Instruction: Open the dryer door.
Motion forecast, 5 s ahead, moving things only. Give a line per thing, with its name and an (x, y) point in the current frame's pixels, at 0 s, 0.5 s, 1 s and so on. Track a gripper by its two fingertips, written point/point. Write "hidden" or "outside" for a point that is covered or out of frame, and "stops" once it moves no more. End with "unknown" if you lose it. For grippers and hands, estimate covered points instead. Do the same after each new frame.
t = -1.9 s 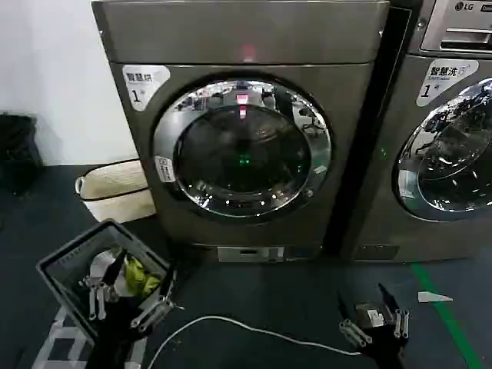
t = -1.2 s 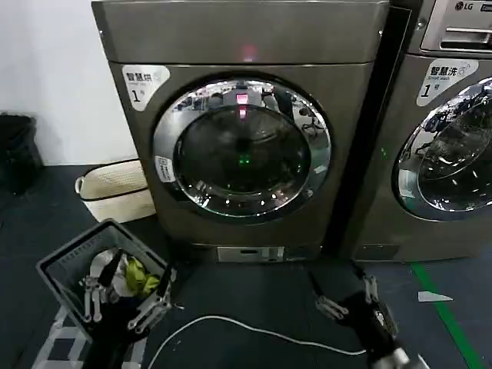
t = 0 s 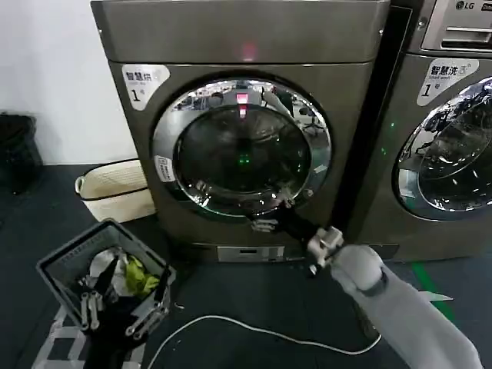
round glass dryer door with chrome rim: (242, 148) (242, 148) (242, 148) (242, 148) (242, 148) (242, 148) (241, 149) (239, 153) (238, 162) (238, 173) (244, 188)
left gripper: (118, 256)/(168, 265) (115, 256)/(165, 268) (116, 257)/(166, 269) (115, 258)/(167, 270) (112, 258)/(163, 267) (111, 258)/(161, 267) (109, 259)/(160, 266) (100, 257)/(152, 261) (80, 254)/(133, 254) (65, 247)/(115, 248) (68, 233)/(113, 238)
right gripper: (241, 207)/(271, 184) (221, 200)/(249, 167) (204, 194)/(226, 168) (187, 190)/(210, 164) (174, 186)/(197, 159) (166, 184)/(188, 157) (162, 191)/(179, 163) (159, 205)/(173, 175) (166, 229)/(174, 193) (180, 256)/(182, 214) (203, 283)/(198, 236)

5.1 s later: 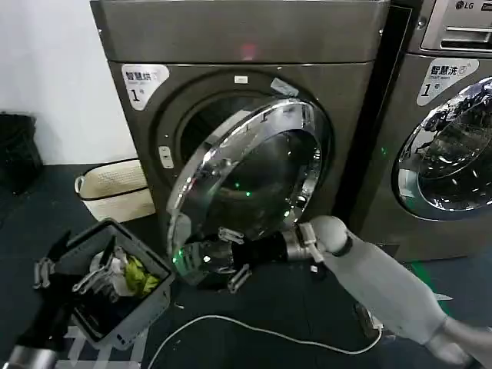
round glass dryer door with chrome rim: (246, 191) (253, 199) (258, 202) (264, 209) (288, 222) (350, 234) (410, 221) (421, 210) (421, 200) (421, 191) (421, 189)
left gripper: (70, 230)/(115, 235) (105, 214)/(143, 227) (157, 201)/(191, 218) (204, 192)/(233, 220) (234, 188)/(270, 215) (279, 184)/(314, 215) (321, 184)/(356, 217) (319, 191)/(353, 224) (306, 198)/(339, 232) (293, 206)/(326, 240) (245, 225)/(264, 265)
right gripper: (208, 288)/(201, 240) (237, 286)/(232, 237) (293, 267)/(314, 227) (407, 241)/(460, 221) outside outside outside outside outside outside outside

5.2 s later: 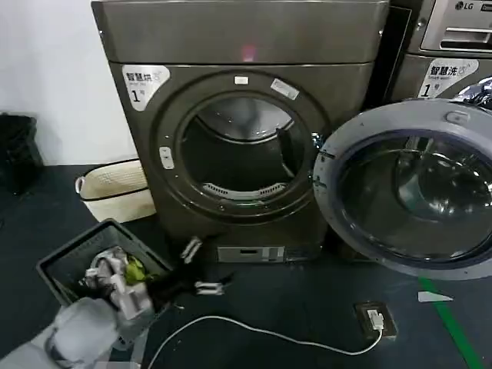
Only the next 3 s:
left gripper: (222, 234)/(234, 276) (174, 259)/(176, 287) (138, 282)/(133, 296) (122, 288)/(118, 300) stops

